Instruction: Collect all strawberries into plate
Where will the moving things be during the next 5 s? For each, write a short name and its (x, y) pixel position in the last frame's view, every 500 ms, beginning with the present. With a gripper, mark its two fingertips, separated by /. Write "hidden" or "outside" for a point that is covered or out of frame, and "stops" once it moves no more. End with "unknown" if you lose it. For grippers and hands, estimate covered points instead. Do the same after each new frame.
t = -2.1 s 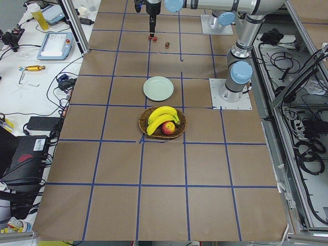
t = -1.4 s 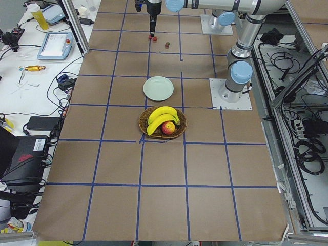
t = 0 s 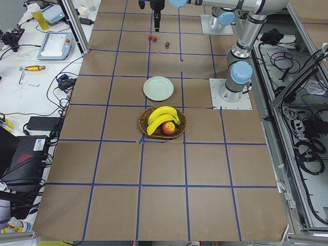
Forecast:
red strawberry: (150, 37) (150, 37) (150, 37) (150, 37) (150, 37) (150, 37) (150, 37) (150, 37) (147, 35) (147, 38) (153, 47)
robot's left gripper: (157, 32)/(157, 21) (156, 33)/(157, 23) (153, 34)/(154, 25) (153, 36)/(154, 26) (154, 38)/(155, 28) stops
robot's right gripper: outside outside outside (156, 5)/outside (156, 26)/(156, 19) (151, 36)/(154, 30) (150, 38)/(154, 32) (151, 39)/(154, 35) (148, 37)/(150, 35) (148, 42)/(150, 40) (160, 56)/(161, 54)

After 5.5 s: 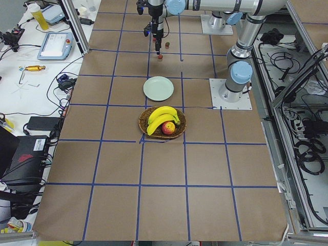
red strawberry: (155, 39) (155, 39) (155, 39) (155, 39) (155, 46) (156, 53) (162, 60) stops
robot's right gripper: (159, 56)/(160, 50) (152, 43)/(154, 36) (154, 40)/(155, 34) (155, 41)/(156, 37) (149, 41)/(150, 39) (159, 57)/(160, 56) (165, 64)/(165, 62) (162, 58)/(163, 52) (165, 48)/(166, 41) (167, 47)/(168, 41) (167, 46)/(167, 44)

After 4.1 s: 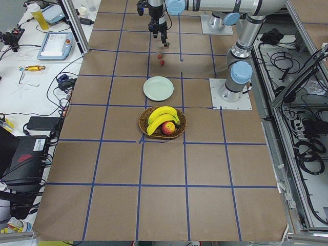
dark red strawberry: (167, 45) (167, 45) (167, 45) (166, 50) (165, 56) (164, 61) (165, 65) (167, 68) (168, 71) stops
robot's right gripper: (166, 47)/(167, 40) (167, 47)/(168, 41) (167, 46)/(167, 44) (163, 49)/(164, 47) (162, 58)/(163, 56) (163, 64)/(164, 62) (163, 66)/(165, 62) (161, 53)/(162, 46) (155, 21)/(155, 15) outside outside

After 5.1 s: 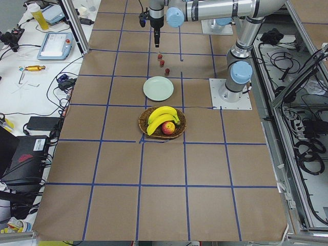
dark red strawberry: (168, 71) (168, 71) (168, 71) (166, 71) (163, 71) (161, 73) (162, 79) (165, 82) (167, 85) stops
robot's left gripper: (157, 46)/(157, 37) (166, 66)/(166, 58) (167, 73)/(167, 65) (168, 75)/(168, 69) (166, 73)/(166, 70) (161, 77)/(162, 74) (162, 81)/(162, 78) (159, 78)/(160, 70) (160, 66)/(160, 58) (162, 66)/(162, 59) (163, 66)/(163, 63)

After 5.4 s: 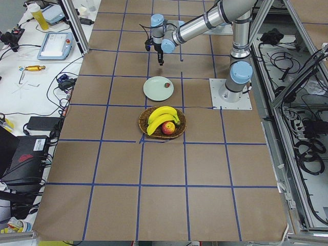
red strawberry: hidden hidden hidden hidden hidden (160, 57) (159, 59) (157, 60) (158, 70) (160, 85) (169, 89)
red strawberry: (161, 63) (159, 71) (157, 79) (154, 87) (152, 89) (149, 90) stops
robot's left gripper: (162, 66)/(162, 63) (159, 79)/(159, 75) (160, 88)/(161, 84) (159, 78)/(159, 69) (159, 62)/(157, 54) (161, 62)/(159, 54) (160, 60)/(159, 56) (158, 60)/(158, 58) (157, 76)/(158, 73) (159, 87)/(160, 83) (152, 80)/(155, 71)

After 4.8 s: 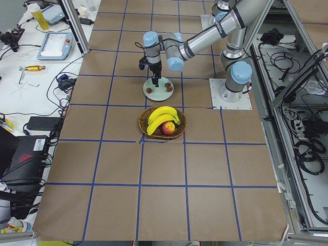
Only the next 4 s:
robot's left gripper: (157, 86)/(159, 78) (147, 62)/(151, 52) (148, 36)/(151, 26) (145, 33)/(148, 23) (146, 33)/(148, 23) (148, 34)/(150, 24) (150, 36)/(152, 25) stops

